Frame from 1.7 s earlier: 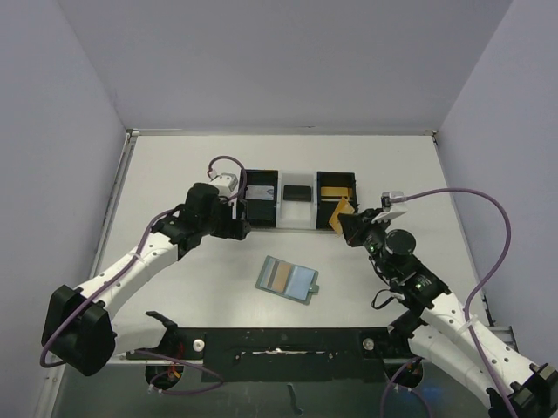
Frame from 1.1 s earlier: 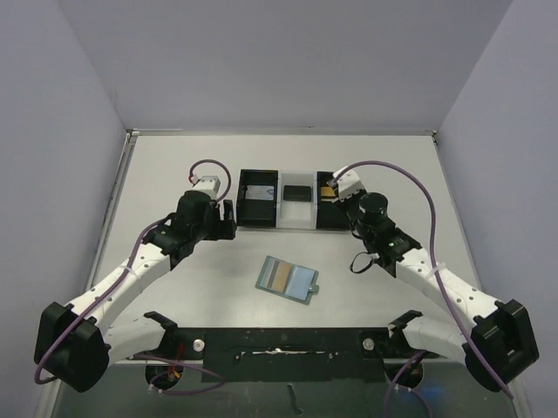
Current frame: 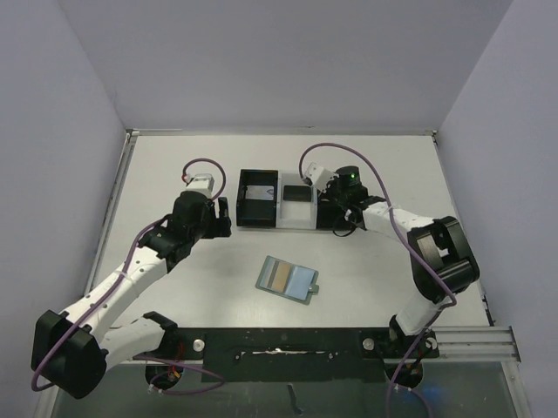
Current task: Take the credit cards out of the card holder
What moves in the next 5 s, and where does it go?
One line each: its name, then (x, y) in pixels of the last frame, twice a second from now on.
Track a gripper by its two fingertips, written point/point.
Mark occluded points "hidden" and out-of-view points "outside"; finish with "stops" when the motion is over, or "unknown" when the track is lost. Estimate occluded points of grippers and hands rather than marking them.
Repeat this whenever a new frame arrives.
robot's right gripper: (338, 187)/(338, 187) (335, 186)/(335, 186) (335, 189)/(337, 186) (336, 193)/(342, 182) (334, 196)/(341, 183) (332, 201)/(341, 187) (329, 173)/(344, 159) (333, 171)/(361, 166) (301, 214)/(323, 224) (271, 256)/(298, 262) (264, 267)/(291, 273)

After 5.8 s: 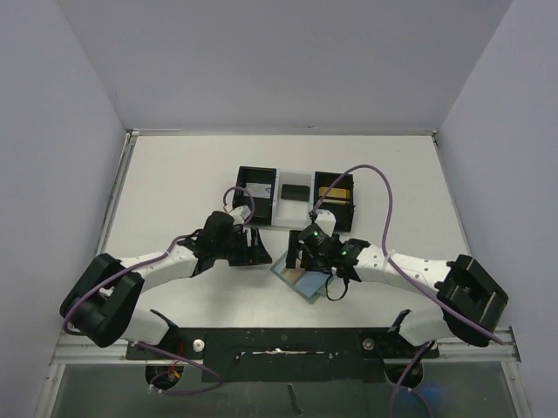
robot's left gripper: (258, 261)/(271, 260) (271, 250)/(281, 250) (289, 266)/(293, 266) (290, 282)/(292, 282) (270, 265)/(274, 265) (257, 259)/(262, 259) (257, 263)/(263, 263) (264, 267)/(270, 268) (284, 276)/(290, 277) (290, 279)/(294, 280) (293, 279)/(294, 279)
robot's right gripper: (287, 260)/(313, 263) (280, 282)/(301, 289) (296, 271)/(316, 281) (302, 268)/(317, 274) (288, 267)/(307, 269) (290, 271)/(310, 273) (291, 271)/(307, 272) (292, 269)/(307, 272) (289, 268)/(304, 272) stops

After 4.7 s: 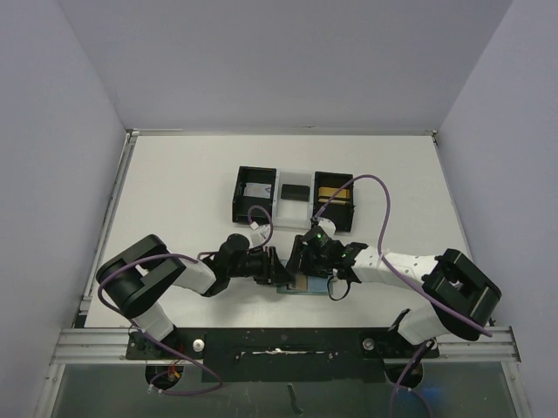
robot's left gripper: (291, 280)/(295, 280) (292, 279)/(295, 279) (296, 274)/(300, 274) (310, 272)/(314, 273) (304, 273)/(310, 274) (300, 276)/(306, 276) (306, 272)/(312, 272) (307, 274)/(310, 274) stops
robot's right gripper: (287, 267)/(302, 271) (285, 263)/(307, 269) (308, 242)/(333, 252) (326, 249)/(349, 261) (324, 251)/(343, 262) (318, 259)/(324, 262) (322, 270)/(326, 273) (322, 270)/(326, 273) (324, 272)/(325, 274) (322, 269)/(325, 270) (323, 274)/(325, 275)

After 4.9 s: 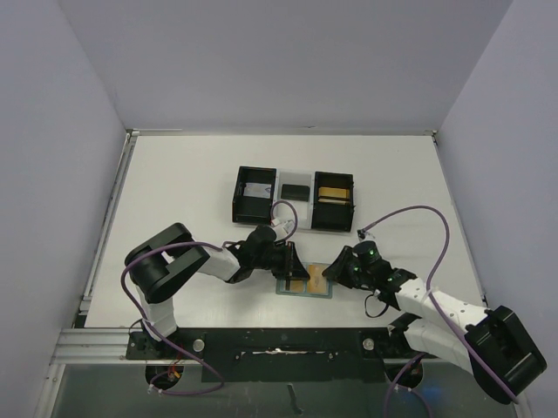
gold credit card: (317, 279) (318, 280) (317, 280) (316, 280) (315, 280) (313, 280) (306, 280) (306, 280) (306, 280) (303, 277) (294, 272)
robot's left gripper: (309, 277)/(310, 277) (311, 277)/(312, 277) (309, 279)/(311, 278) (307, 277)/(311, 275) (308, 274)/(309, 274) (307, 274)/(307, 274) (300, 273)/(300, 273) (300, 274)/(300, 274) (304, 277)/(305, 277) (301, 275)/(301, 275) (289, 269)/(289, 269)
robot's right gripper: (323, 274)/(326, 276) (323, 274)/(325, 276) (322, 274)/(325, 276) (322, 275)/(324, 276) (321, 275)/(324, 276) (321, 275)/(324, 277) (322, 275)/(324, 277) (312, 268)/(316, 269) (312, 276)/(316, 278) (318, 275)/(322, 277) (318, 266)/(323, 269)

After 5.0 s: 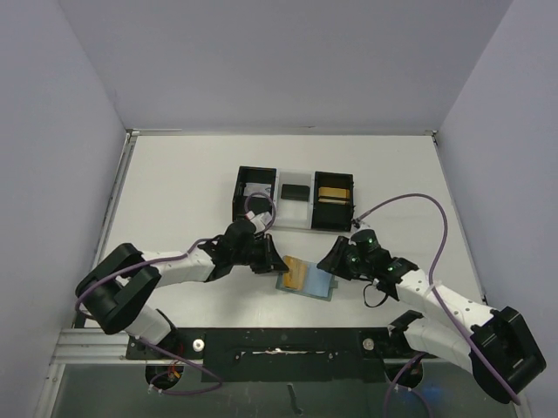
gold credit card: (294, 273) (278, 256) (278, 257) (283, 254) (283, 245) (285, 243) (287, 244) (290, 246) (297, 241) (321, 211) hidden
robot's left gripper: (288, 269)/(288, 269) (274, 254)/(274, 254) (275, 254)/(275, 254) (280, 254)/(280, 254) (276, 240)/(276, 240) (282, 243)/(282, 243) (283, 243)/(283, 243) (286, 245)/(286, 245) (283, 244)/(285, 246) (248, 220)/(263, 224) (224, 217)/(244, 221)
robot's right gripper: (318, 266)/(323, 268) (295, 265)/(300, 267) (305, 272)/(311, 274) (310, 263)/(322, 267) (310, 228)/(329, 231) (297, 239)/(306, 238) (293, 244)/(295, 243) (289, 243)/(289, 243) (293, 241)/(293, 241) (326, 211)/(326, 211) (322, 200)/(322, 200)

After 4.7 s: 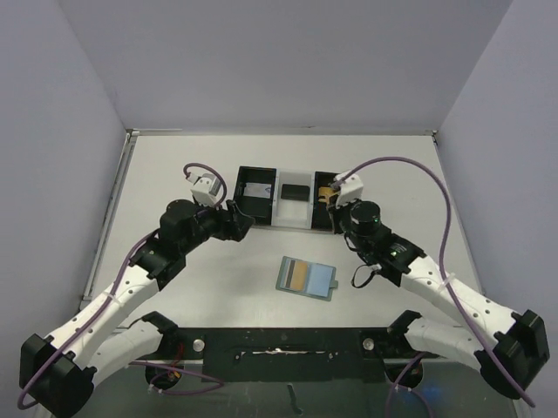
robot's left gripper: (236, 214)/(254, 218) (223, 219)/(243, 222) (224, 221)/(245, 226) (224, 221)/(245, 226) (224, 221)/(245, 226) (225, 222)/(245, 226) (226, 223)/(247, 228) (228, 224)/(248, 230) (229, 226)/(249, 231) stops
robot's right gripper: (328, 205)/(328, 205) (328, 193)/(328, 193) (332, 190)/(332, 190) (333, 186)/(333, 186) (331, 190)/(332, 189) (332, 195)/(336, 188) (331, 199)/(338, 187) (329, 204)/(338, 189) (330, 199)/(341, 185) (337, 167)/(364, 165) (329, 206)/(336, 208)

